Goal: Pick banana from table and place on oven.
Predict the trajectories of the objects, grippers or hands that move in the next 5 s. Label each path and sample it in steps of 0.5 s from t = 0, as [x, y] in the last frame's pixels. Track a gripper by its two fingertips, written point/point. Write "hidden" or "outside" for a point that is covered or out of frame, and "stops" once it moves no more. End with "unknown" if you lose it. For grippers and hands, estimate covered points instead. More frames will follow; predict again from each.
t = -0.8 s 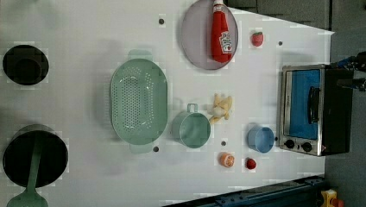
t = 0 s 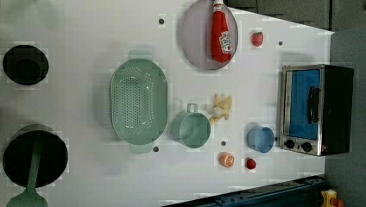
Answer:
black robot gripper: outside outside [251, 112]/[268, 129] [235, 108]/[250, 125] [220, 113]/[232, 127] [216, 112]/[224, 119] [225, 108]/[230, 113] [259, 99]/[263, 105] [315, 97]/[319, 104] [344, 102]/[348, 110] [354, 101]/[358, 108]

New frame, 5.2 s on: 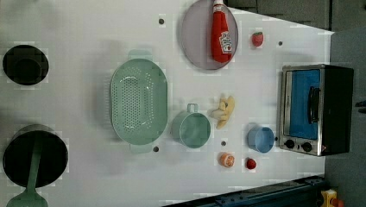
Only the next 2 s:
black robot gripper: [355, 105]/[359, 111] [354, 113]/[359, 118] [354, 105]/[359, 105] outside outside

